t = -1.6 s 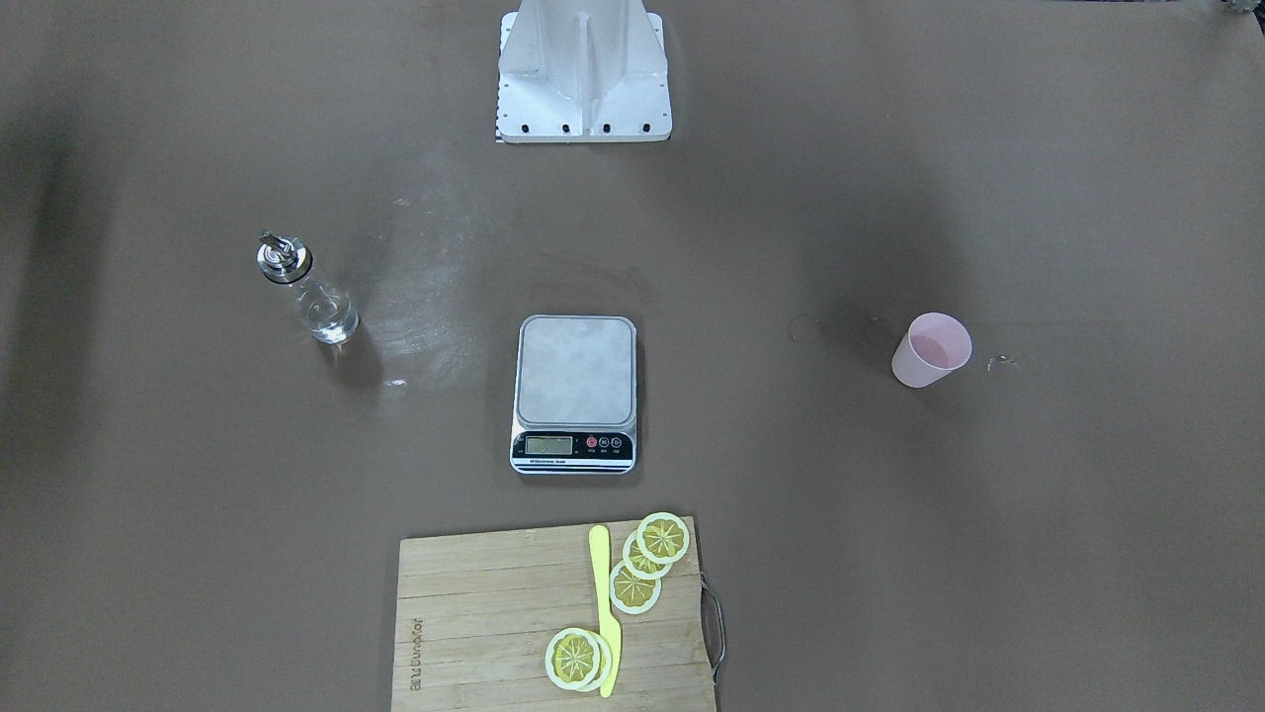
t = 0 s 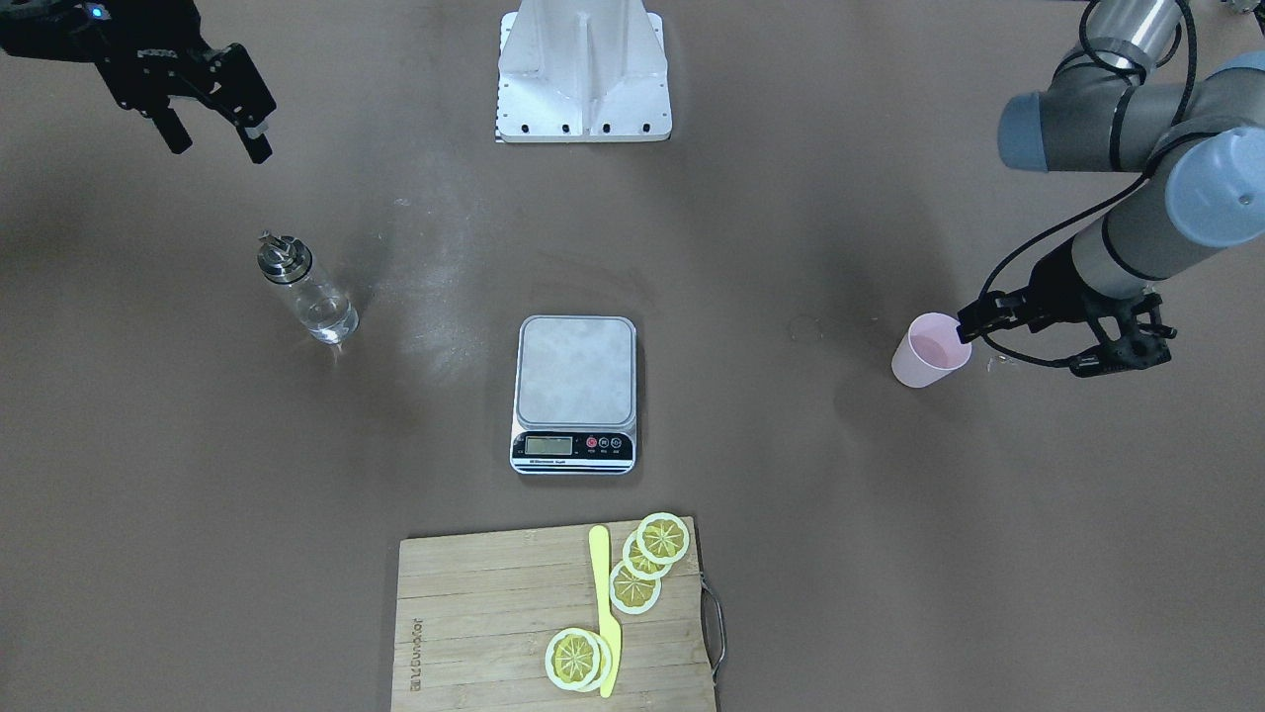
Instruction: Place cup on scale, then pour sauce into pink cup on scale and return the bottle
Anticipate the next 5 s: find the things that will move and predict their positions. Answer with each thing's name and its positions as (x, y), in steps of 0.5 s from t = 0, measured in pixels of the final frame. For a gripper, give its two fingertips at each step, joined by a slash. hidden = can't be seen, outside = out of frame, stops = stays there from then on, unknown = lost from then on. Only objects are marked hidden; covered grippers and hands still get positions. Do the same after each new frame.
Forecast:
pink plastic cup: (931, 350) (931, 350) (931, 350) (931, 350) (931, 350) (922, 347) (897, 341) (799, 327) (713, 330) (633, 343) (579, 349)
robot's left gripper: (1030, 327)/(964, 336) (1002, 336)/(944, 344) (992, 343)/(946, 348) (986, 342)/(941, 345) (969, 340)/(934, 341) (950, 341)/(948, 341) (924, 333)/(922, 334) (830, 311)/(829, 311) (722, 322)/(720, 322) (645, 333)/(643, 334) (592, 330)/(590, 331)
robot's right gripper: (260, 162)/(185, 153) (340, 136)/(263, 124) (337, 170)/(262, 153) (341, 206)/(270, 193) (341, 215)/(270, 204) (326, 223)/(251, 212) (330, 241)/(257, 237) (344, 253)/(272, 258) (341, 268)/(265, 272) (324, 281)/(246, 283) (337, 296)/(260, 299)

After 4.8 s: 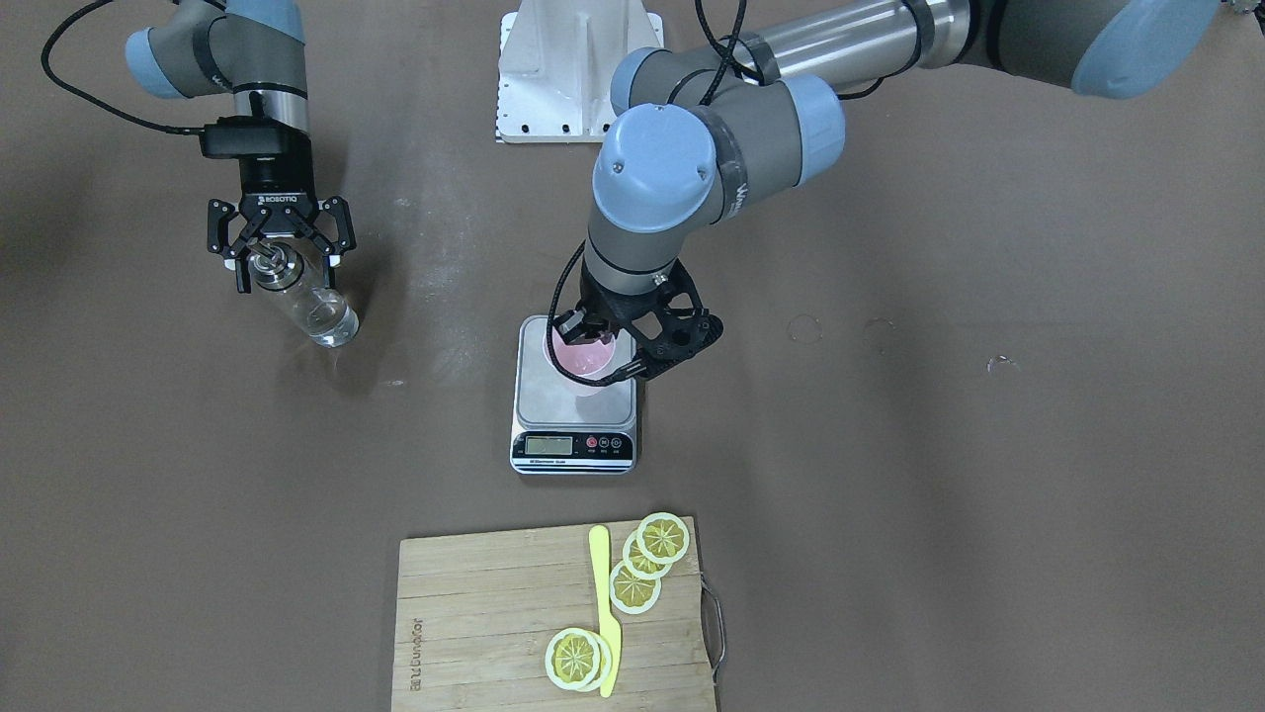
pink plastic cup: (585, 350) (569, 348) (554, 347) stops
clear glass bottle with metal spout: (308, 295) (309, 296) (310, 296) (307, 288) (304, 276) (307, 275) (339, 313) (357, 333) (360, 335) (366, 334) (384, 327)
robot's left gripper: (607, 334)/(605, 335) (578, 327)/(576, 327) (577, 329)/(569, 332) (616, 316)/(548, 345) (690, 309)/(614, 321) (808, 306)/(727, 304) (957, 321)/(872, 312) (1152, 337)/(1055, 325) outside/(1213, 308) outside outside
robot's right gripper: (326, 291)/(248, 293) (348, 296)/(271, 301) (350, 296)/(274, 302) (344, 299)/(270, 305) (335, 296)/(280, 301) (330, 276)/(269, 279) (366, 312)/(300, 314) (402, 359)/(337, 357) (389, 363)/(334, 358) (395, 345)/(357, 338) (408, 340)/(382, 332)

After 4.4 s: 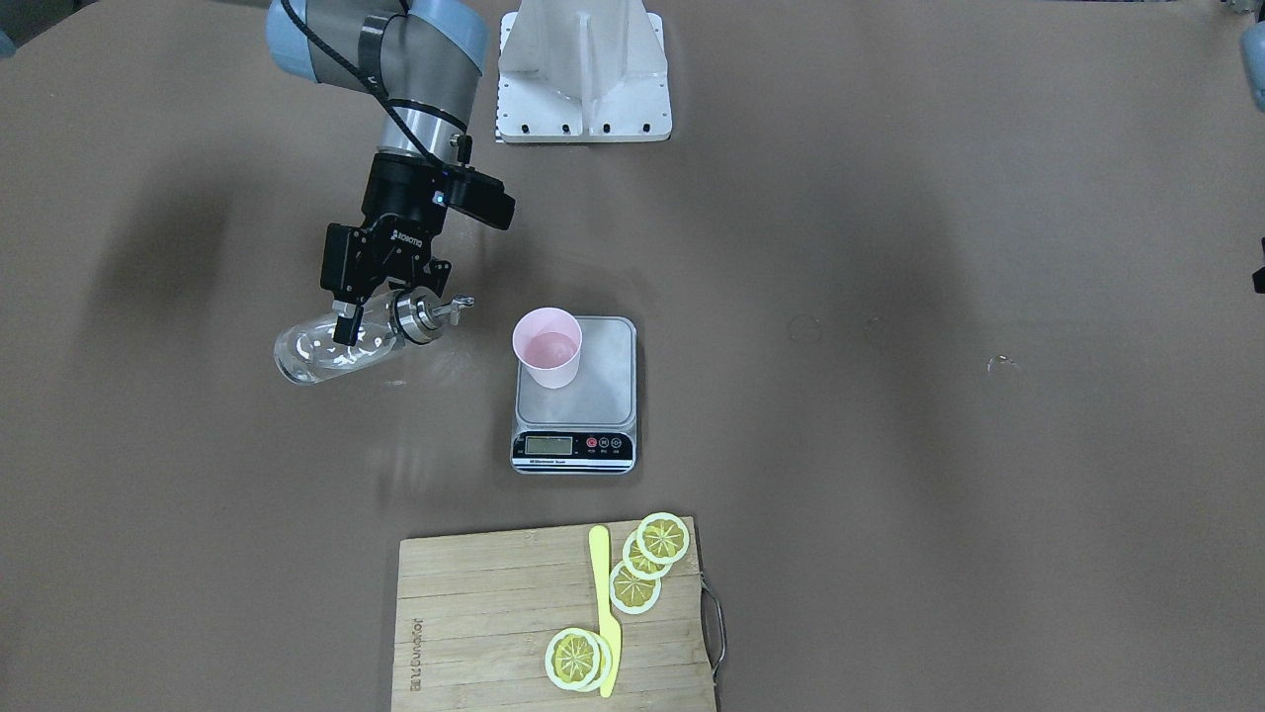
clear glass bottle with metal spout: (362, 336) (381, 327) (390, 329) (394, 333) (397, 336) (401, 340) (367, 324) (330, 306) (282, 300) (217, 315) (196, 330)
robot's right gripper: (392, 349)/(351, 342) (406, 341)/(377, 333) (406, 341)/(388, 335) (408, 351)/(400, 346) (412, 356)/(411, 354) (411, 357)/(410, 353) (413, 351)/(393, 344) (397, 328)/(356, 320) (303, 319)/(238, 309) (241, 331)/(167, 323) (222, 352)/(153, 350)

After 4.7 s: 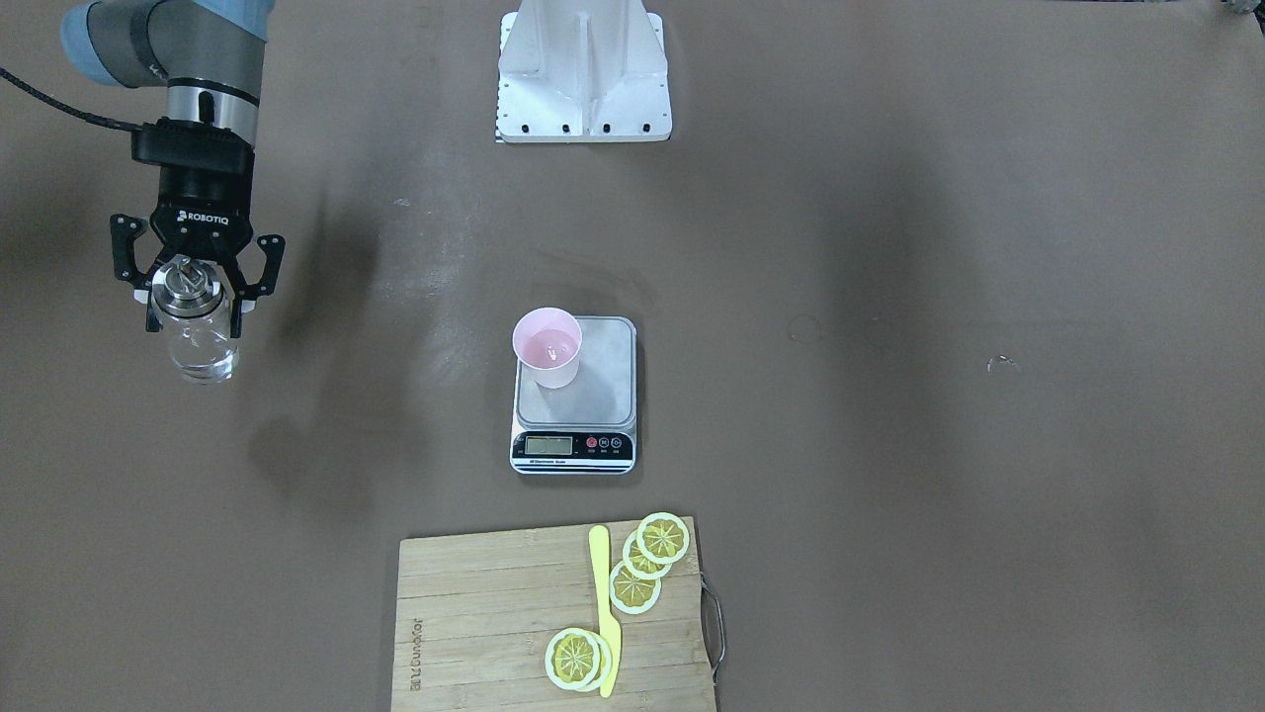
clear glass bottle with metal spout: (196, 320) (196, 334) (196, 348) (198, 355) (200, 359) (201, 360) (202, 362) stops
robot's right gripper: (230, 339)/(158, 333) (216, 357)/(150, 356) (220, 364)/(157, 365) (227, 368)/(166, 368) (226, 373)/(166, 373) (227, 374)/(168, 374) (226, 375)/(168, 375) (228, 374)/(169, 374) (232, 373)/(172, 373) (240, 368)/(161, 368) (248, 361)/(166, 361)

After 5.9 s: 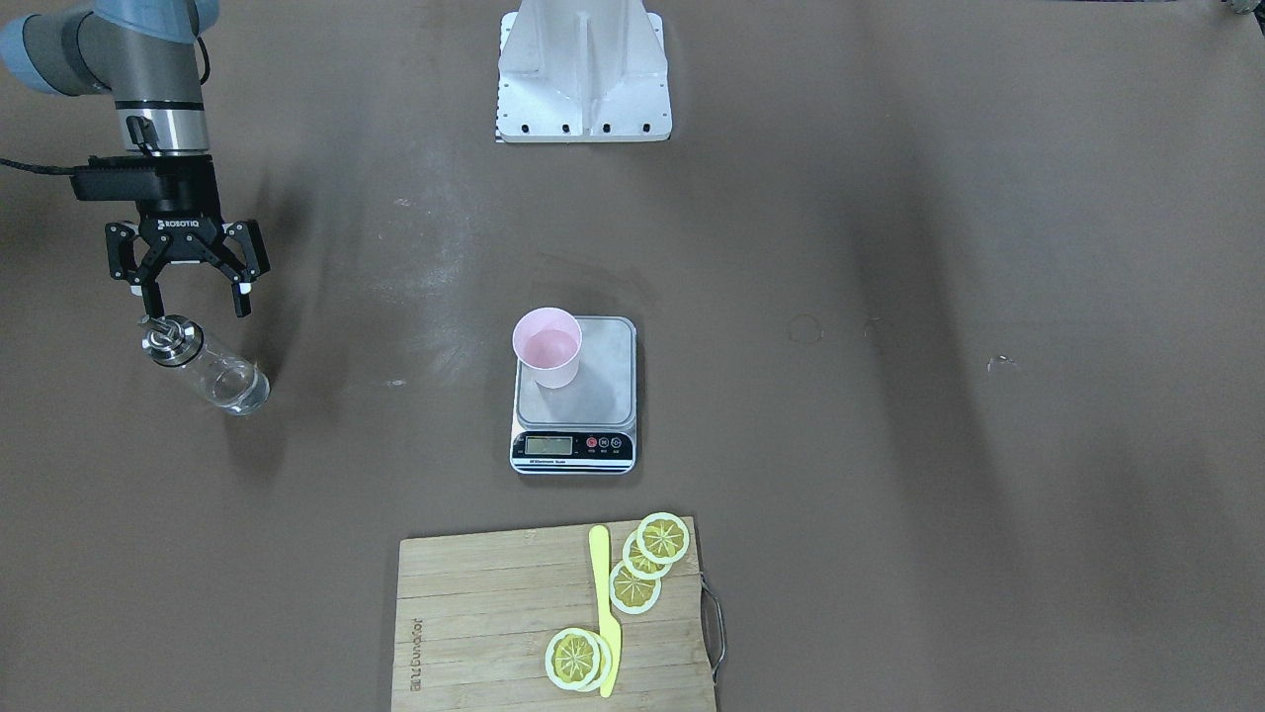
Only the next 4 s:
robot's right gripper: (241, 319)/(160, 320) (227, 258)/(144, 260) (161, 225)/(68, 224) outside outside outside outside outside outside

